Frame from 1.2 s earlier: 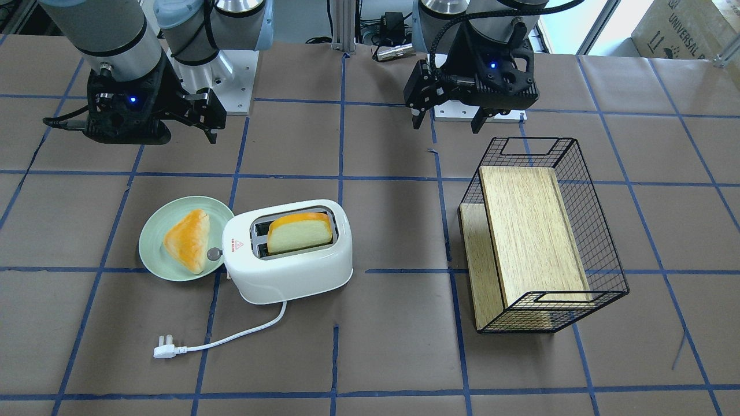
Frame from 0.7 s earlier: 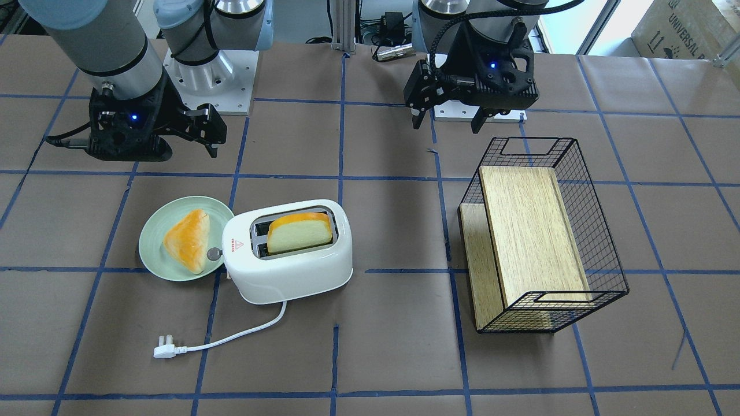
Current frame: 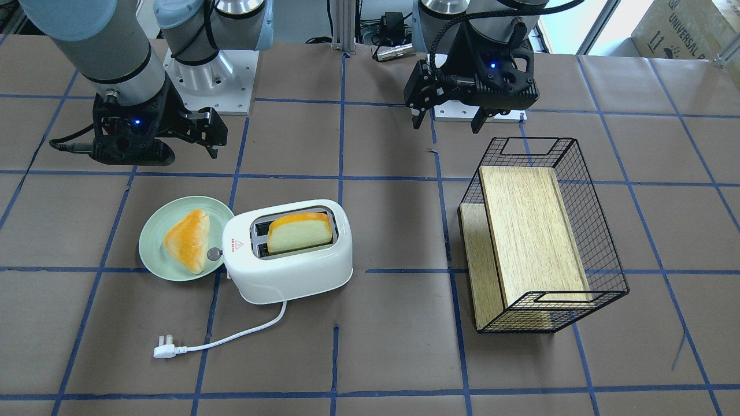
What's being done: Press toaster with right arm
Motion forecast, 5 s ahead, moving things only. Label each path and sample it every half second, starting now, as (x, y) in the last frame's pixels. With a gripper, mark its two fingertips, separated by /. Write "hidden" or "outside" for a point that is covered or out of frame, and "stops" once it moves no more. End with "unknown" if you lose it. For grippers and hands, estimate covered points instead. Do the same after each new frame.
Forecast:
left gripper: (214, 158)/(154, 157) (206, 161)/(150, 161) (198, 164)/(147, 166) (187, 177)/(150, 179) (174, 199)/(159, 201) (174, 218)/(167, 220) (182, 235)/(176, 236) (188, 244)/(182, 245) (194, 250)/(188, 251) (201, 256)/(195, 257) (208, 261)/(203, 262)

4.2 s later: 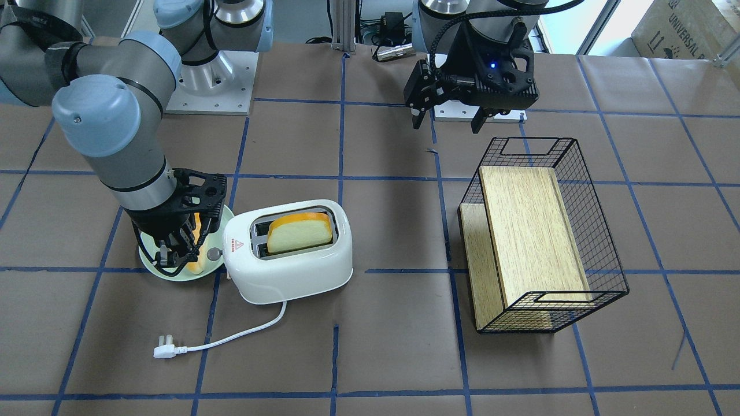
left gripper: (197, 253)/(191, 254) (204, 258)/(198, 259) (212, 263)/(206, 264) (218, 268)/(212, 269) (218, 272)/(212, 273) (215, 265)/(209, 266) (206, 239)/(201, 241) (196, 214)/(192, 216) (194, 180)/(185, 188) (194, 162)/(173, 171) (196, 158)/(154, 166)

